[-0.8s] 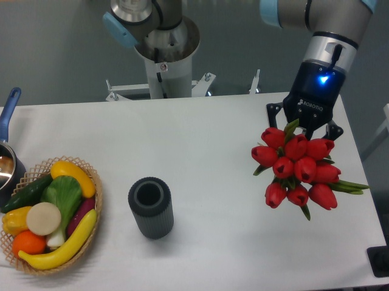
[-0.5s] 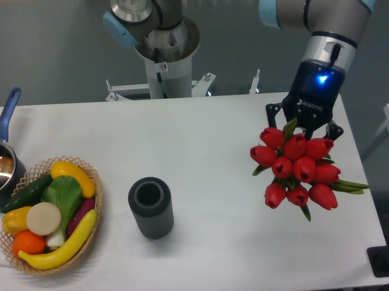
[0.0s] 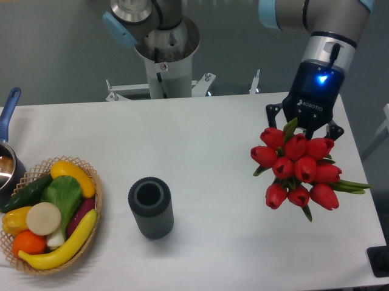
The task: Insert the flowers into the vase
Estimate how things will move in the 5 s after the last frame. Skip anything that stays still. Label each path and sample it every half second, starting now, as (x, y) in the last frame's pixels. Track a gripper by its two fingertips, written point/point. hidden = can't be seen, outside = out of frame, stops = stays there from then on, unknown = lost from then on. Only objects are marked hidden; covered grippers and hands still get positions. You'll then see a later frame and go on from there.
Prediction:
red tulip bouquet: (299, 170) (290, 175) (241, 174) (195, 168) (154, 143) (131, 135) (136, 151) (145, 169) (155, 182) (155, 186) (149, 193)
gripper: (291, 171)/(277, 166) (285, 175)/(271, 169) (257, 192)/(243, 186) (193, 183)/(182, 173) (149, 154)/(141, 142) (127, 162)/(119, 151) (134, 174)/(126, 162) (140, 186)/(133, 175) (151, 197)/(144, 186) (152, 202)/(144, 190) (167, 208)/(144, 176)

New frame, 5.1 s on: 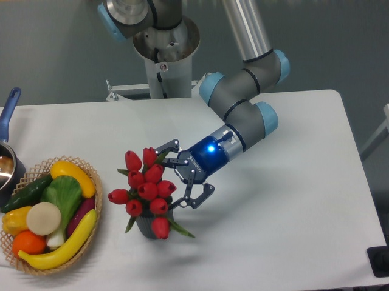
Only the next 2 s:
gripper: (168, 209)/(145, 176) (183, 205)/(158, 176) (246, 182)/(214, 162) (336, 120)/(293, 115) (345, 90)/(308, 83)

